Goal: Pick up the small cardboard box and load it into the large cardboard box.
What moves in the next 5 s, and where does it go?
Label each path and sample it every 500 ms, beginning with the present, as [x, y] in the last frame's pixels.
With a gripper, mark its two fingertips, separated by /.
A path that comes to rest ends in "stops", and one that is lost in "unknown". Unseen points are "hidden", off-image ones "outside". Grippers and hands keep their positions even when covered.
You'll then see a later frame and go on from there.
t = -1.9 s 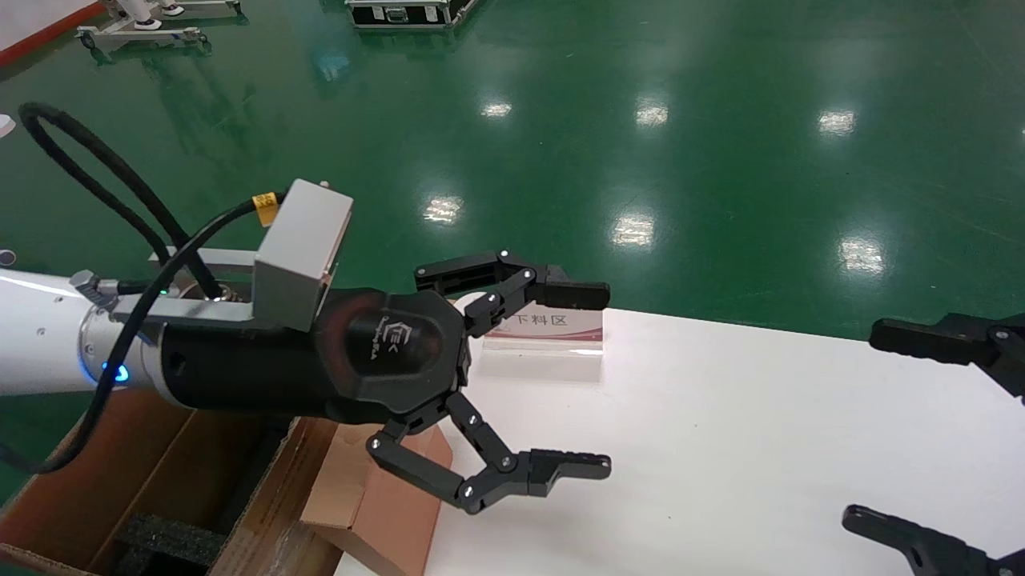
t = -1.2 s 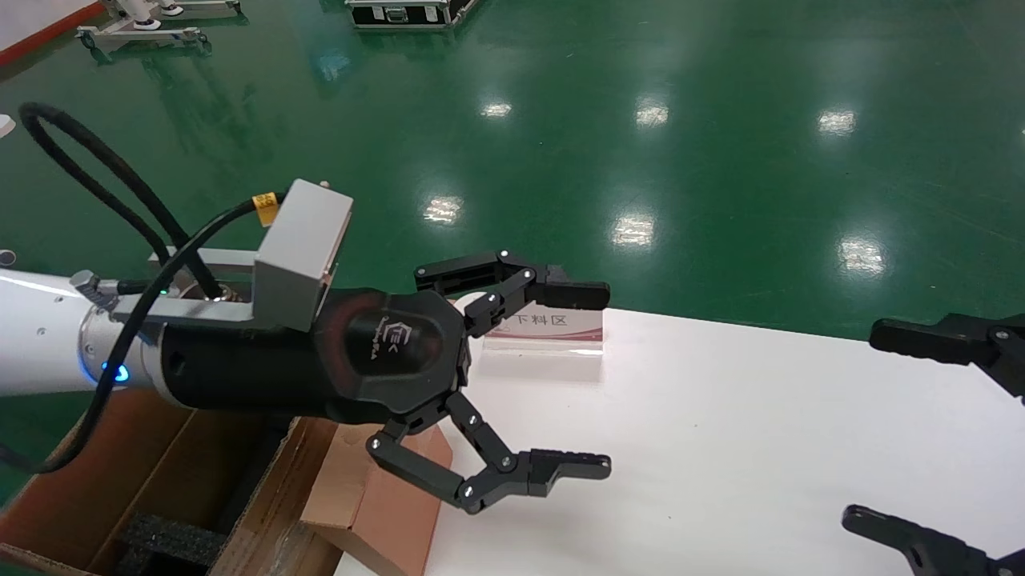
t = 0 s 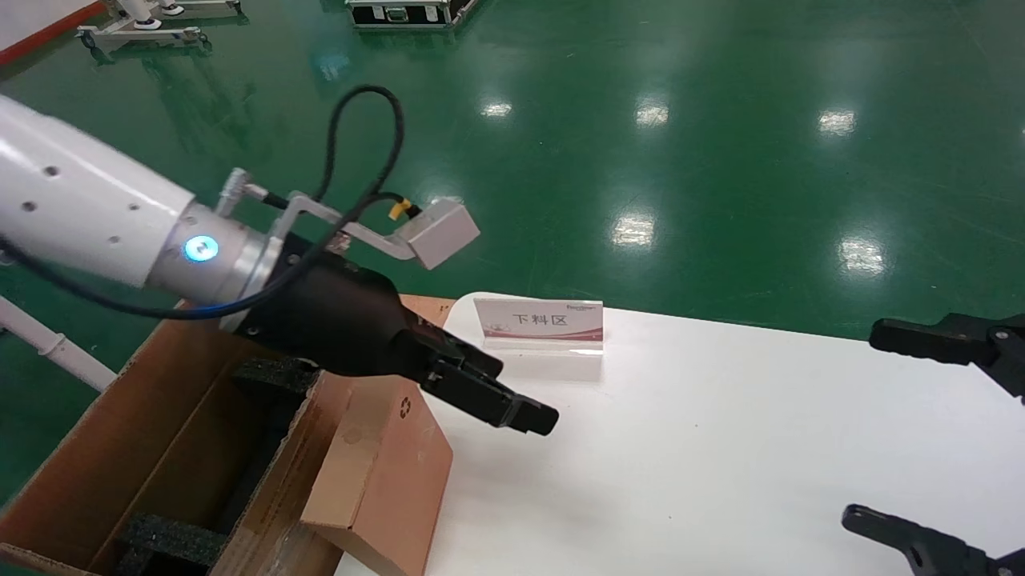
small cardboard box: [381, 474] [381, 474] [381, 474] [381, 474] [381, 474] [381, 474] [381, 474] [383, 472] [386, 469] [352, 365] [310, 236]
robot's left gripper: [562, 428]/[524, 371] [515, 415]/[465, 370] [461, 418]/[404, 379] [431, 443]/[372, 406] [415, 469]/[356, 433] [409, 480]/[351, 444] [409, 480]/[352, 445] [403, 478]/[361, 451] [403, 456]/[377, 441] [418, 315]/[392, 302] [326, 215]/[298, 200]

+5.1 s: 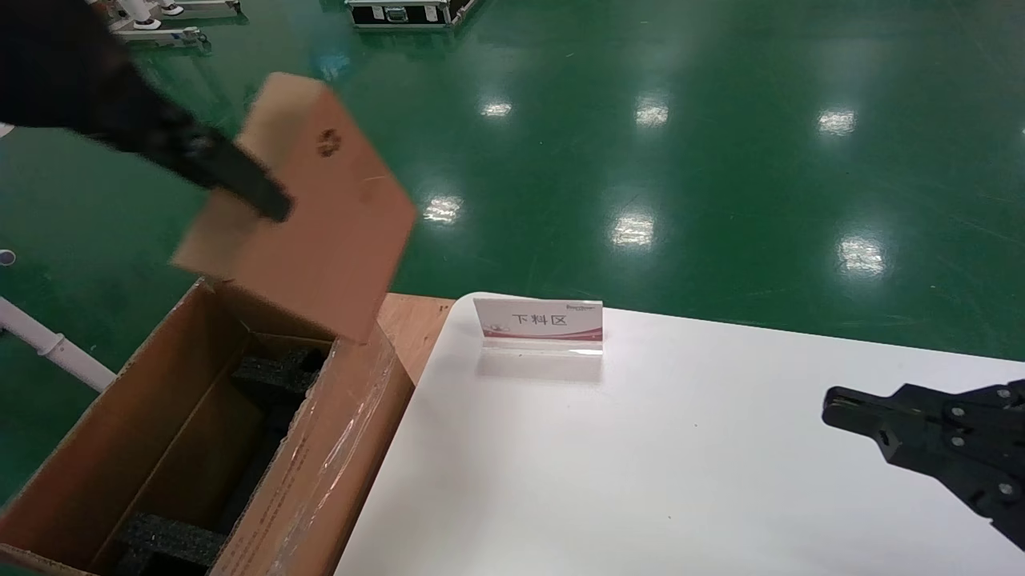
small cardboard box: [301, 210] [179, 286] [147, 378] [152, 419] [150, 441] [137, 436] [125, 432] [115, 435] [106, 437] [109, 419] [107, 419]
robot's left gripper: [300, 215]/[271, 200] [190, 274]/[162, 259] [154, 359]/[128, 344] [151, 418]/[128, 403] [150, 446]/[128, 431] [130, 445]/[109, 429] [130, 427]/[109, 411] [121, 427]/[99, 411] [113, 424]/[91, 408] [119, 405]/[100, 392] [107, 410]/[95, 402]

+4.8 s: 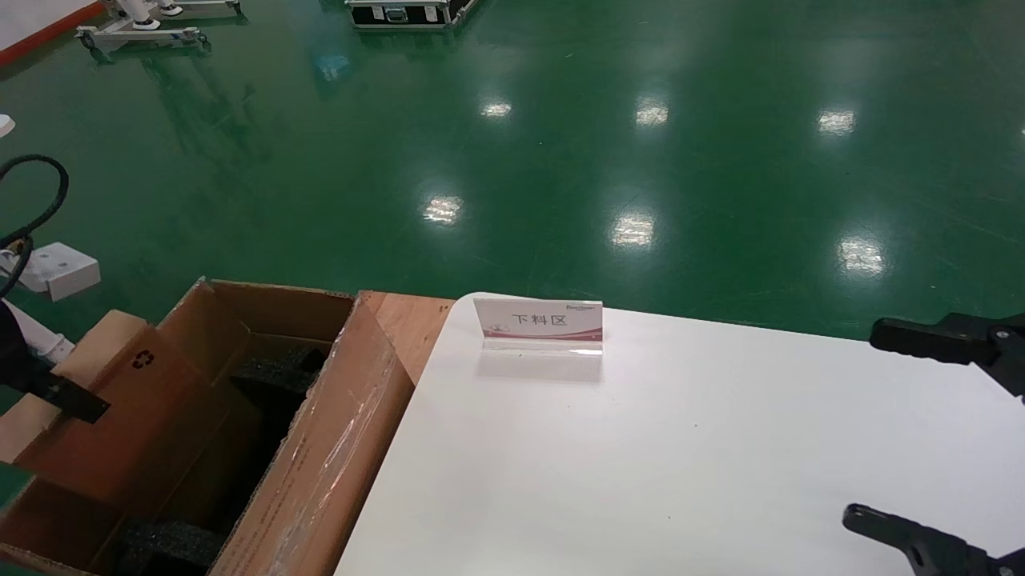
small cardboard box: [106, 416] [109, 422] [121, 421] [133, 422] [140, 434] [147, 443] [217, 476] [234, 483] stops
robot's left gripper: [111, 406]/[98, 397] [108, 403]/[96, 396] [116, 386]/[105, 380] [121, 410]/[111, 403] [124, 430]/[113, 424] [127, 432]/[108, 422] [136, 435]/[97, 413] [199, 372]/[152, 340] [280, 298]/[238, 254] [354, 312]/[324, 258] [465, 366]/[450, 295]

